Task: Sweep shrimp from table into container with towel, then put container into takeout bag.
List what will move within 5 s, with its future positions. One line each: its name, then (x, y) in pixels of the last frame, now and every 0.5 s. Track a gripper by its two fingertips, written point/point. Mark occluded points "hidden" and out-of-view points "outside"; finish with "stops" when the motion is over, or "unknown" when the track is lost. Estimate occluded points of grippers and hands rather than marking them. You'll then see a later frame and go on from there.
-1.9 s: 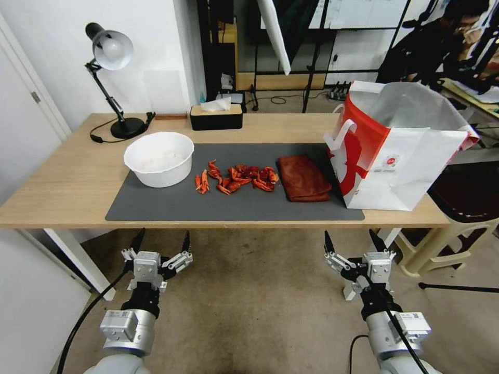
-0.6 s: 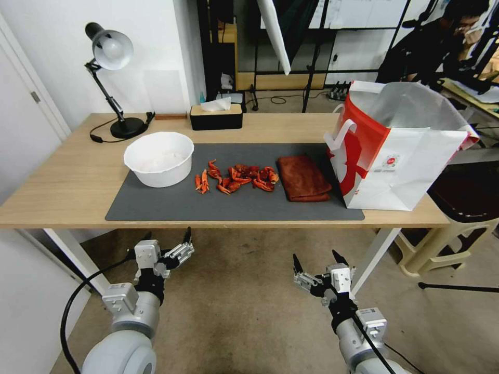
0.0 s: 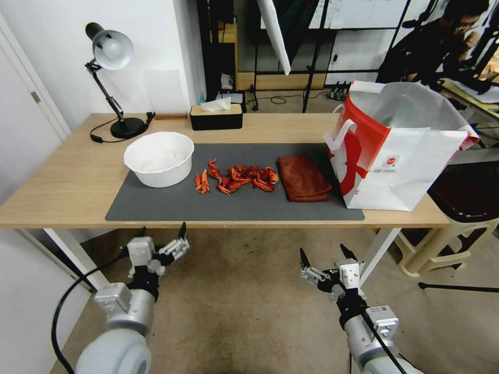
white plastic bowl: (159, 160) (159, 160) (159, 160) (159, 160) (159, 160) (159, 160) (159, 160) (164, 158) (169, 155) (174, 180) (178, 205)
robot's left gripper: (144, 227)/(182, 222) (130, 186)/(166, 184) (127, 142)/(160, 154) (145, 150)/(160, 179) (151, 157)/(153, 187) (158, 156)/(149, 185) (162, 157)/(151, 184) (161, 171)/(153, 184) (158, 181)/(158, 181) (155, 179)/(155, 180) (147, 200)/(147, 200)
robot's right gripper: (341, 245)/(302, 249) (341, 245)/(302, 249) (338, 247)/(300, 253) (333, 251)/(296, 257) (335, 253)/(298, 259) (335, 256)/(298, 263) (336, 258)/(300, 265) (336, 261)/(299, 268) stops

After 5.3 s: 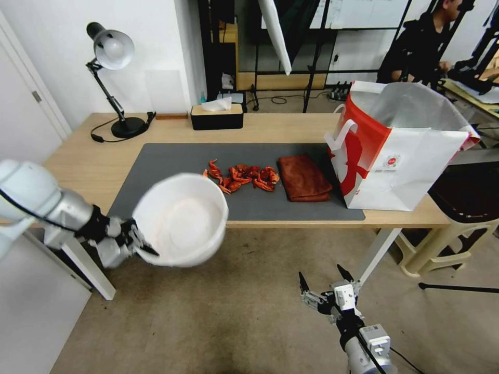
white plastic bowl: (181, 221) (188, 255) (192, 284) (202, 276) (208, 268) (213, 261) (216, 261) (218, 261) stops
robot's left gripper: (156, 254)/(156, 254) (157, 294)/(157, 294) (160, 309)/(160, 309) (173, 304)/(173, 304) (184, 296)/(184, 296) (189, 284)/(189, 284) (192, 285)/(192, 285) (195, 285)/(194, 285) stops
robot's right gripper: (337, 266)/(301, 273) (344, 263)/(306, 269) (347, 258)/(308, 264) (352, 249)/(312, 255) (358, 237)/(315, 243) (354, 201)/(316, 203) (344, 184)/(310, 189) (333, 176)/(302, 181) (326, 180)/(296, 181) (324, 180)/(295, 178) (318, 185)/(299, 183)

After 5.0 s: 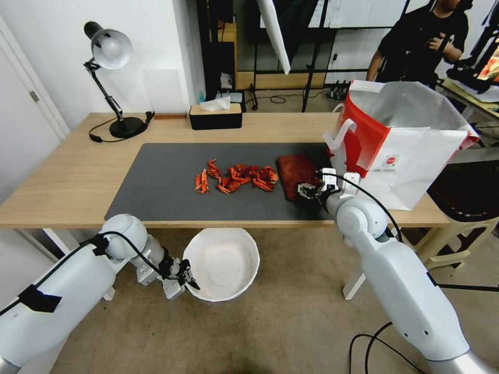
white plastic bowl: (221, 263) (221, 263) (222, 263) (221, 261) (220, 259) (220, 254) (226, 250) (232, 246) (231, 245) stops
dark red towel: (301, 178) (300, 178) (300, 180) (298, 166) (295, 140) (286, 140) (281, 153) (277, 167) (265, 174) (257, 182) (249, 193)
pile of red shrimp: (238, 178) (238, 178) (238, 178) (238, 178) (238, 178) (238, 178) (237, 178) (237, 178) (233, 180) (230, 184) (226, 187)
robot's left gripper: (197, 288)/(197, 288) (198, 288)/(198, 289) (198, 288)/(198, 288) (200, 287)/(200, 287) (198, 284)/(198, 284) (200, 278)/(199, 278) (207, 270)/(207, 270) (209, 267)/(209, 267) (208, 266)/(208, 266) stops
robot's right gripper: (318, 185)/(299, 183) (310, 188)/(306, 187) (311, 189)/(310, 189) (306, 177)/(305, 177) (305, 142)/(304, 142) (296, 142)/(296, 143) (295, 158)/(294, 158) (282, 174)/(282, 174) (272, 184)/(271, 185) (266, 195)/(266, 195) (259, 206)/(259, 207)

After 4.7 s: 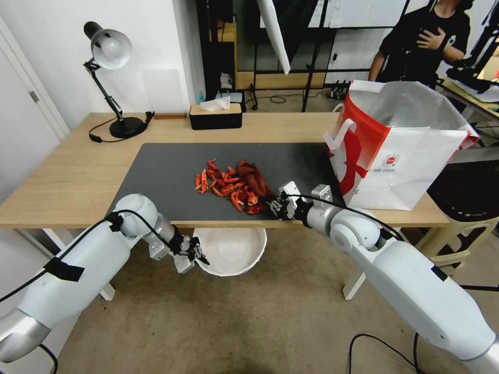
white plastic bowl: (229, 242) (230, 241) (229, 241) (228, 241) (225, 240) (225, 241) (223, 242) (221, 241) (219, 240) stops
dark red towel: (254, 185) (245, 199) (243, 205) (242, 214) (241, 220) (246, 216) (258, 152) (252, 159) (245, 165) (237, 172) (232, 184)
pile of red shrimp: (228, 185) (225, 189) (223, 194) (222, 199) (221, 203) (221, 206) (221, 207) (218, 209) (216, 211) (214, 213) (212, 216)
robot's left gripper: (207, 263)/(207, 263) (208, 262)/(207, 262) (207, 262)/(207, 262) (206, 261)/(206, 261) (204, 260)/(204, 260) (204, 261)/(203, 261) (200, 262)/(200, 262) (199, 264)/(198, 264) (195, 263)/(195, 263) (194, 261)/(194, 261) (193, 258)/(193, 258)
robot's right gripper: (264, 198)/(264, 199) (256, 211)/(255, 212) (254, 221)/(254, 222) (254, 229)/(254, 229) (253, 234)/(253, 235) (258, 221)/(257, 221) (270, 154)/(269, 154) (276, 141)/(276, 141) (264, 160)/(264, 160) (246, 182)/(246, 183) (242, 195)/(242, 196)

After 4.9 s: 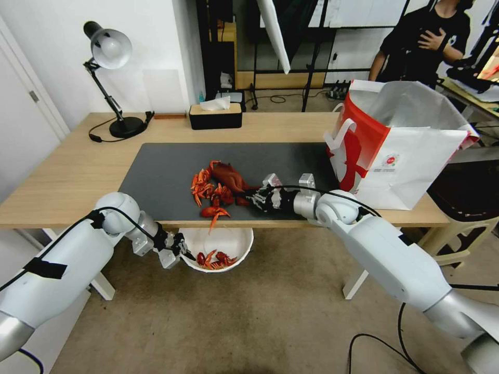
white plastic bowl: (216, 238) (216, 238) (216, 237) (215, 237) (214, 237) (214, 236) (214, 236) (213, 236) (211, 237) (205, 239) (204, 240)
dark red towel: (231, 182) (235, 192) (233, 201) (233, 210) (235, 217) (242, 226) (249, 238) (256, 212) (261, 161) (246, 148) (232, 157)
pile of red shrimp: (212, 215) (212, 217) (210, 220) (209, 223) (208, 225) (208, 225) (208, 224) (208, 225) (206, 226) stops
robot's left gripper: (193, 259)/(193, 259) (192, 257)/(192, 257) (191, 256)/(191, 256) (190, 255)/(190, 255) (189, 254)/(189, 254) (189, 254)/(189, 254) (189, 253)/(189, 253) (189, 254)/(189, 254) (186, 256)/(186, 256) (183, 260)/(183, 260) (183, 261)/(182, 261)
robot's right gripper: (242, 193)/(242, 194) (247, 202)/(247, 202) (246, 210)/(246, 211) (247, 217)/(247, 217) (251, 223)/(251, 224) (255, 228)/(255, 229) (265, 238)/(265, 239) (270, 231)/(270, 231) (279, 148)/(279, 149) (258, 142)/(257, 142) (237, 154)/(237, 154)

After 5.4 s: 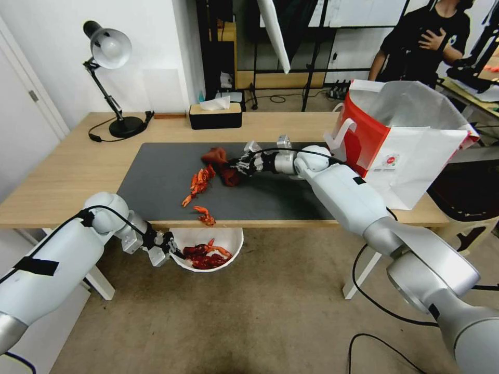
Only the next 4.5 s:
dark red towel: (221, 165) (212, 169) (204, 172) (198, 180) (198, 190) (201, 196) (203, 202) (206, 210) (211, 221) (211, 206)
pile of red shrimp: (204, 228) (203, 229) (202, 229) (201, 230) (200, 233) (199, 234) (199, 237) (199, 244) (200, 251) (201, 252)
robot's left gripper: (183, 258)/(183, 258) (182, 256)/(181, 256) (182, 253)/(182, 253) (182, 253)/(182, 253) (181, 252)/(181, 253) (178, 252)/(178, 252) (175, 254)/(175, 254) stops
robot's right gripper: (227, 163)/(226, 163) (216, 170)/(216, 170) (214, 176)/(214, 177) (209, 182)/(209, 182) (211, 194)/(211, 195) (216, 198)/(216, 199) (221, 204)/(221, 204) (223, 211)/(223, 212) (226, 223)/(226, 224) (224, 206)/(224, 206)

